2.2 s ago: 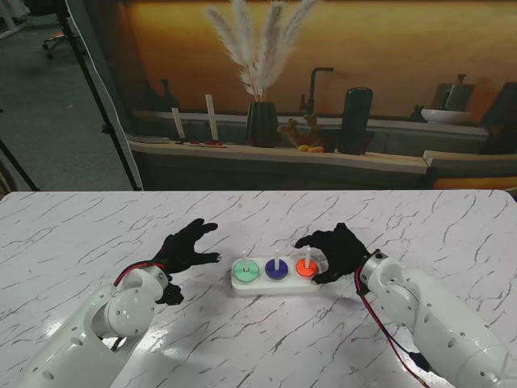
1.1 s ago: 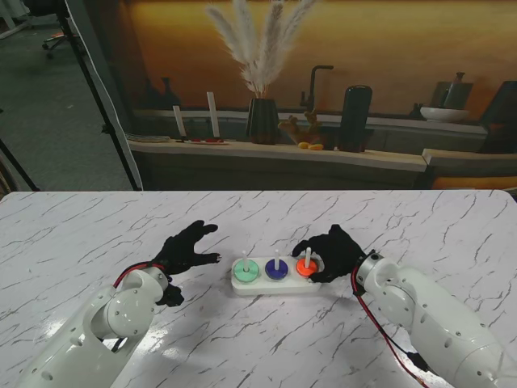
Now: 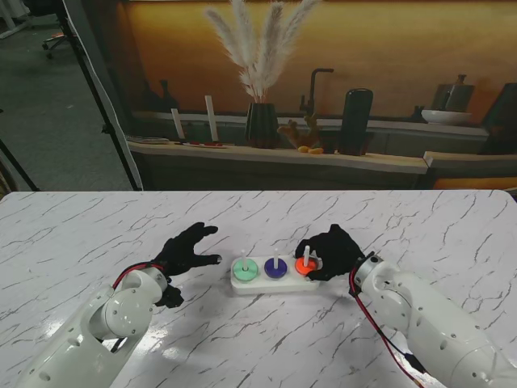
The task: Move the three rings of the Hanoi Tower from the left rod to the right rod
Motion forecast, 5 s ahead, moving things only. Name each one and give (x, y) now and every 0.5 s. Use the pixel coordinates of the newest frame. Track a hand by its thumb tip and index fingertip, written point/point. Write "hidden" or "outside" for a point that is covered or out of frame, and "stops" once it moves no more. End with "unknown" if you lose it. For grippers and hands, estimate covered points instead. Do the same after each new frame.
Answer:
small orange ring: (305, 266) (305, 265) (305, 264) (305, 256) (305, 245) (302, 229) (287, 225) (276, 234) (275, 244) stops
left robot hand: (221, 259)/(217, 229) (221, 259)/(217, 230) (221, 260)/(217, 231) (221, 260)/(218, 231) (221, 260)/(218, 231) (220, 260)/(216, 231) (213, 258)/(208, 231) (209, 257)/(203, 230) stops
right robot hand: (307, 276)/(296, 256) (307, 275)/(296, 255) (308, 273)/(296, 255) (310, 265)/(296, 247) (311, 254)/(295, 236) (308, 238)/(291, 220) (294, 234)/(278, 219) (283, 241)/(269, 230) (283, 251)/(269, 240) (284, 253)/(270, 242) (284, 254)/(269, 245)

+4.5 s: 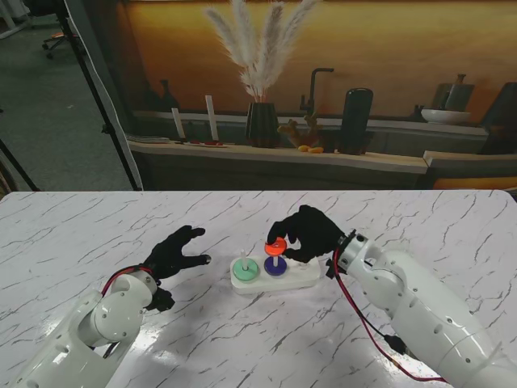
small orange ring: (275, 247) (275, 248) (275, 250) (276, 253) (276, 255) (275, 251) (275, 257) (275, 264) stops
left robot hand: (210, 259)/(204, 231) (209, 259)/(204, 231) (209, 259)/(204, 231) (208, 258)/(203, 231) (208, 258)/(203, 230) (208, 258)/(203, 230) (215, 261)/(211, 232) (221, 264)/(218, 234) (230, 276)/(233, 241) (238, 284)/(245, 248) (242, 287)/(251, 252)
right robot hand: (284, 253)/(270, 242) (284, 254)/(269, 245) (284, 255)/(269, 246) (286, 258)/(270, 248) (289, 263)/(269, 248) (291, 270)/(267, 243) (298, 261)/(279, 231) (305, 253)/(290, 220) (317, 248)/(307, 216) (325, 246)/(318, 214) (326, 248)/(320, 216)

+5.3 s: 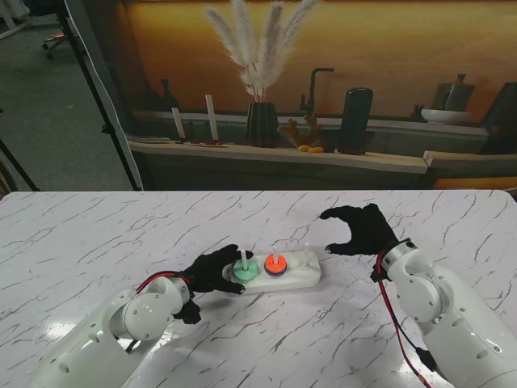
large mint green ring: (246, 270) (246, 270) (246, 270) (246, 270) (246, 270) (246, 269) (246, 268) (245, 267) (244, 265) (243, 260) (242, 252)
left robot hand: (243, 289)/(253, 255) (245, 288)/(253, 252) (246, 288)/(253, 251) (246, 289)/(254, 251) (247, 289)/(253, 251) (248, 287)/(252, 253) (248, 284)/(251, 253) (247, 282)/(251, 252) (245, 279)/(250, 250) (245, 275)/(249, 245) (244, 268)/(249, 238)

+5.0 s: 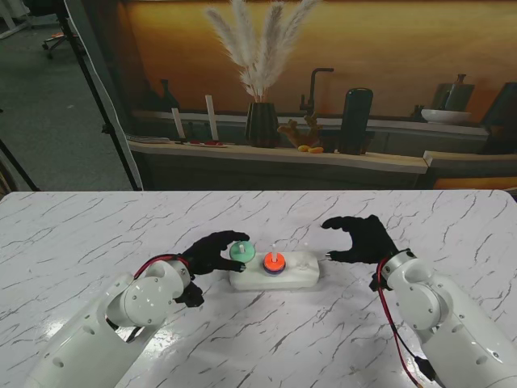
large mint green ring: (242, 252) (245, 247) (249, 241) (261, 238) (280, 236) (290, 238) (300, 239) (304, 241) stops
left robot hand: (244, 268)/(249, 238) (246, 262)/(253, 233) (249, 257)/(257, 227) (261, 254)/(270, 224) (280, 251)/(288, 222) (290, 253)/(299, 224) (300, 255)/(309, 226) (303, 256)/(312, 229) stops
right robot hand: (326, 255)/(322, 226) (327, 256)/(323, 227) (328, 257)/(324, 228) (334, 259)/(330, 230) (343, 261)/(341, 234) (346, 262)/(345, 236) (350, 264)/(348, 237) (354, 266)/(353, 239) (356, 265)/(356, 239) (359, 265)/(358, 239) (363, 266)/(362, 240)

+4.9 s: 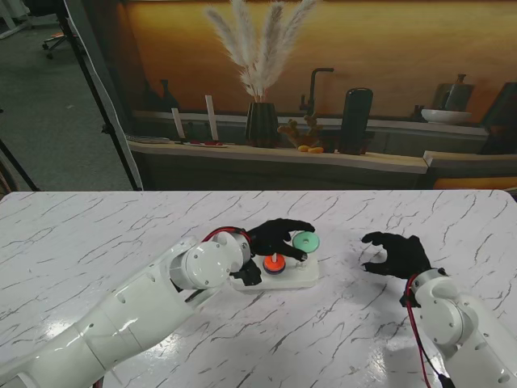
large mint green ring: (306, 242) (305, 243) (305, 245) (305, 246) (305, 246) (305, 246) (305, 248) (305, 249) (304, 263) stops
left robot hand: (305, 257)/(314, 230) (305, 259)/(314, 231) (305, 260)/(314, 233) (304, 261)/(313, 234) (303, 261)/(314, 234) (302, 262)/(315, 233) (300, 264)/(315, 234) (301, 264)/(315, 233) (301, 266)/(314, 228) (297, 259)/(309, 222) (283, 262)/(291, 226)

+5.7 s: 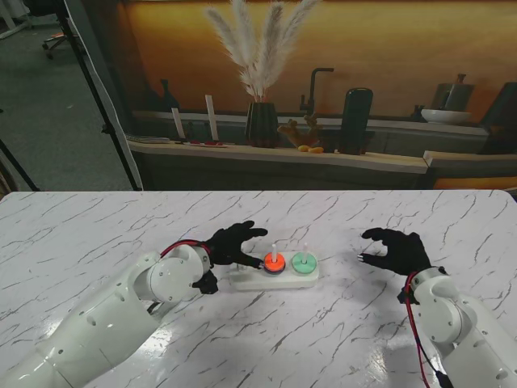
small orange ring: (274, 262) (274, 262) (274, 262) (274, 262) (274, 263) (275, 264) (275, 264) (275, 262) (276, 260) (277, 255) (277, 249)
left robot hand: (262, 265)/(267, 232) (265, 268)/(274, 235) (269, 270)/(280, 238) (270, 273)/(285, 241) (268, 276)/(285, 245) (265, 279)/(286, 249) (265, 278)/(286, 251) (266, 275)/(286, 252) (268, 272)/(286, 252) (269, 268)/(287, 247) (271, 263)/(287, 240)

